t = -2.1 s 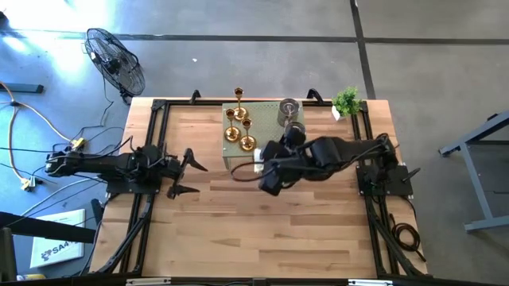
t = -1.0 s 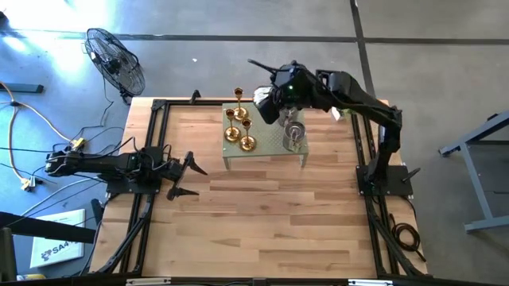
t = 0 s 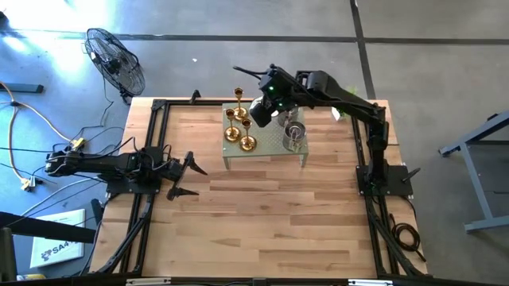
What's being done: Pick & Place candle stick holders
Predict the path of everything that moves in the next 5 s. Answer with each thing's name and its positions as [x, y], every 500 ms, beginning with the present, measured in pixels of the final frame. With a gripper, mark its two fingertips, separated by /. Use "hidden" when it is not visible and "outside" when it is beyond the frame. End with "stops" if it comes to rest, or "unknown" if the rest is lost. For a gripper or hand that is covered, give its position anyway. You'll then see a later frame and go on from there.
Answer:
smoky glass candle holder: [272, 107] [269, 109] [266, 112] [265, 113] [264, 113] [263, 115] stops
robot's right gripper: [256, 111]/[270, 99] [253, 117]/[267, 106] [253, 117]/[267, 106] [252, 116]/[267, 107] [253, 114]/[268, 105] [254, 118]/[269, 109] [253, 118]/[269, 108] [252, 118]/[268, 108] [252, 117]/[268, 107] [252, 107]/[268, 96] [267, 102]/[284, 85]

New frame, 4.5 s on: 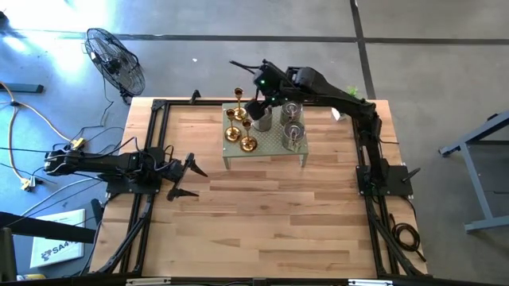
robot's left gripper: [207, 179]/[199, 197] [207, 178]/[199, 196] [208, 174]/[201, 192] [209, 169]/[204, 187] [209, 167]/[205, 185] [209, 162]/[207, 180] stops
robot's right gripper: [252, 107]/[268, 96] [267, 102]/[284, 85] [301, 130]/[318, 106] [329, 147]/[334, 139] [340, 143]/[340, 143] [319, 167]/[319, 167] [311, 168]/[311, 168] [310, 172]/[310, 172] [312, 177]/[312, 177] [319, 169]/[319, 169] [321, 163]/[321, 163]

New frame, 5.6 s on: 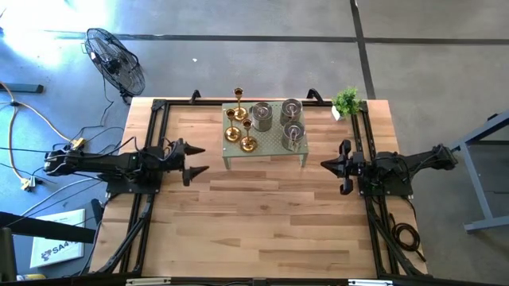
robot's left gripper: [205, 152]/[209, 168] [206, 156]/[207, 174] [203, 156]/[202, 176] [203, 157]/[201, 177] [203, 158]/[201, 177] [203, 157]/[201, 176] [202, 150]/[203, 169] [203, 154]/[202, 174] [203, 155]/[202, 175] [202, 154]/[202, 172] [202, 160]/[202, 164]

